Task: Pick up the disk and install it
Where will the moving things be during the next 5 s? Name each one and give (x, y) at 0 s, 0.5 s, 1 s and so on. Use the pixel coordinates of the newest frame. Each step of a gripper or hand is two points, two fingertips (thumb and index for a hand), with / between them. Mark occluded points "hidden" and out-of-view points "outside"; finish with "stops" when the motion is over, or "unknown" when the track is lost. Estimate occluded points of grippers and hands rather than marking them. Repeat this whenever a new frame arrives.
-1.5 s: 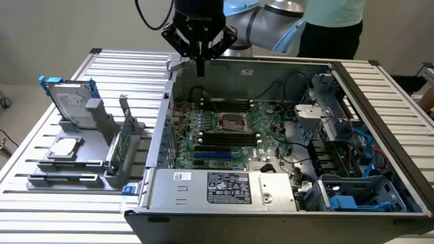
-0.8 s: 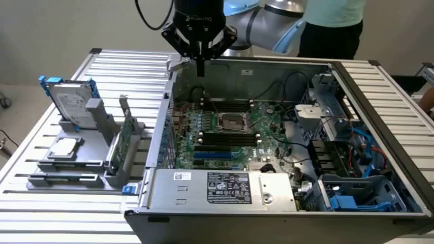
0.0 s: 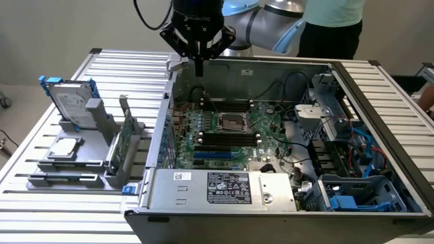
gripper: (202, 78)/(202, 78) (193, 77)/(193, 77) (182, 76)/(182, 76) (171, 75)/(170, 75) (159, 74)/(159, 74) (148, 74)/(148, 74) (136, 73)/(136, 73) (125, 72)/(125, 72) (114, 71)/(114, 71) (103, 69)/(103, 69) (93, 67)/(92, 67)

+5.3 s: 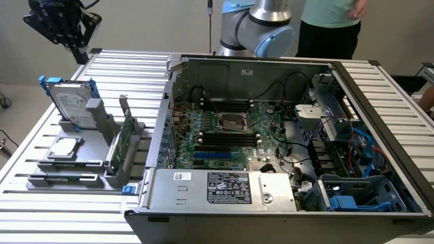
human hand: (349, 14)/(349, 18) (356, 27)/(356, 31) (356, 33)/(358, 36) (354, 35)/(356, 37) (356, 36)/(358, 38) (357, 37)/(359, 39) (356, 37)/(358, 39) stops
gripper: (86, 66)/(86, 66) (75, 65)/(75, 65) (63, 64)/(63, 64) (51, 64)/(51, 64) stops

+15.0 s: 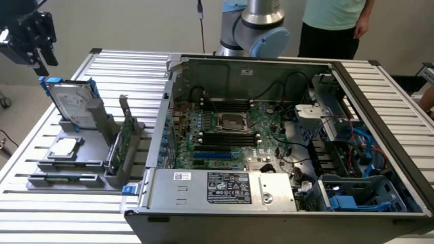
gripper: (55, 70)/(49, 78) (56, 72)/(48, 83) (58, 75)/(50, 86) (61, 77)/(54, 88) (62, 79)/(55, 90) (63, 82)/(56, 93) (65, 85)/(58, 96) (66, 88)/(60, 99) (67, 91)/(60, 101) stops

